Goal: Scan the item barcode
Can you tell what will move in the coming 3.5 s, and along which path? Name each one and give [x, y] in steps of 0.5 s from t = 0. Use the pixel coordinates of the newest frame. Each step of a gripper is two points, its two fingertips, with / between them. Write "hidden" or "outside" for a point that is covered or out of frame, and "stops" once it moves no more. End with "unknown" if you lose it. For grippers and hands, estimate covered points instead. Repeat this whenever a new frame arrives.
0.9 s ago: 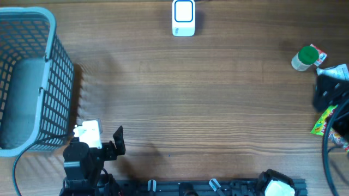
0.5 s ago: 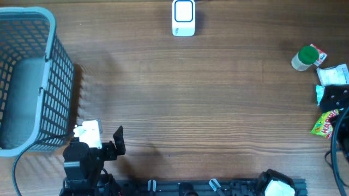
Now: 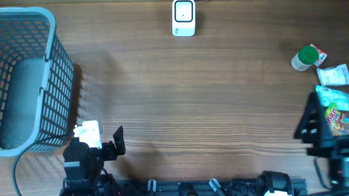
robot's left gripper: [92, 131]/[120, 128] [92, 130]/[120, 128] [92, 130]/[120, 128] [92, 130]/[120, 128] [90, 139]/[119, 136] [86, 125]/[115, 122] [91, 105]/[120, 105] [94, 104]/[124, 105]
robot's right gripper: [310, 90]/outside [262, 97]/[295, 92] [251, 101]/[279, 99] stops

